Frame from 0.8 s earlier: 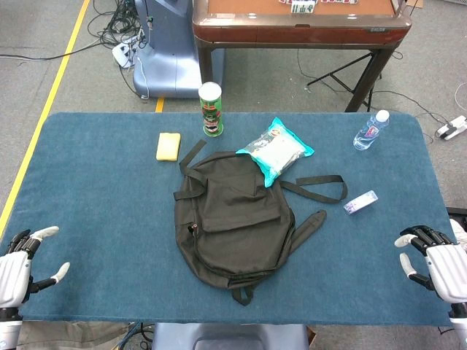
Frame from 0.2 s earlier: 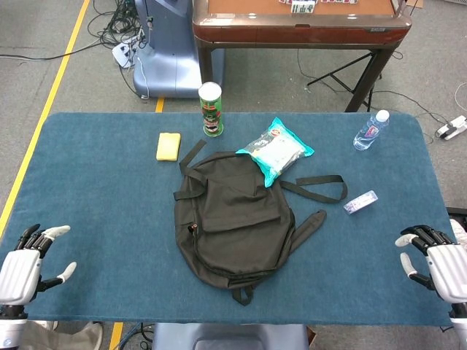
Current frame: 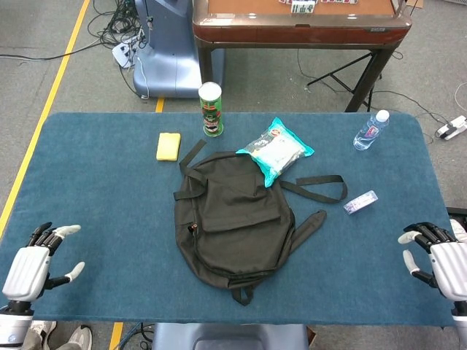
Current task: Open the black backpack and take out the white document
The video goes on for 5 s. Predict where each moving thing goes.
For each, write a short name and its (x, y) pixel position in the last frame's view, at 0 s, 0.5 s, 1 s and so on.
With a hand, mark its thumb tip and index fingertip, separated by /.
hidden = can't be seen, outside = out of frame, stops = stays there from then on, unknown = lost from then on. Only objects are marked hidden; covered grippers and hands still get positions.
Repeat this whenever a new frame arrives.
left robot hand: (84, 263)/(80, 227) (142, 271)/(153, 236) (199, 289)/(220, 260) (232, 287)/(252, 260) (245, 270)/(258, 248) (234, 238)/(241, 223) (228, 214)/(228, 202) (223, 194)/(218, 186) (223, 195)/(217, 186) (220, 195)/(214, 185) (219, 195)/(213, 185)
right robot hand: (405, 251)/(398, 241) (412, 244)/(405, 234) (412, 243)/(405, 233) (413, 242)/(406, 232) (416, 244)/(409, 233) (390, 249)/(383, 241) (323, 254)/(317, 242) (268, 258)/(261, 243) (259, 259)/(251, 239) (254, 258)/(242, 235) (248, 255)/(237, 230)

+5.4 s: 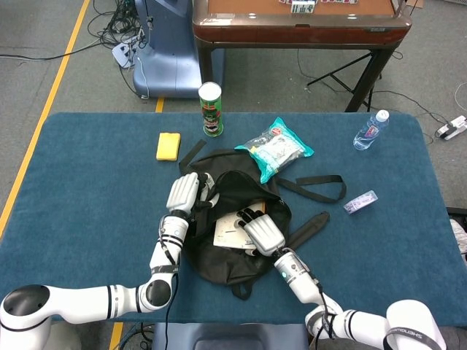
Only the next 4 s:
white document with orange spine: (240, 224) (239, 217) (238, 216) (246, 216) (286, 215) (313, 199) (307, 201) (286, 202) (271, 198)
left robot hand: (218, 195)/(213, 184) (218, 195)/(213, 184) (216, 193)/(210, 183) (209, 194)/(202, 183) (207, 215)/(202, 198) (210, 243)/(212, 218) (203, 246)/(201, 210) (182, 228)/(177, 191) (173, 222)/(166, 184)
right robot hand: (246, 252)/(236, 225) (245, 236)/(236, 219) (243, 229)/(236, 216) (253, 225)/(247, 213) (311, 216)/(298, 192) (340, 200)/(331, 175) (328, 199)/(320, 174) (299, 189)/(292, 162) (277, 173)/(271, 144)

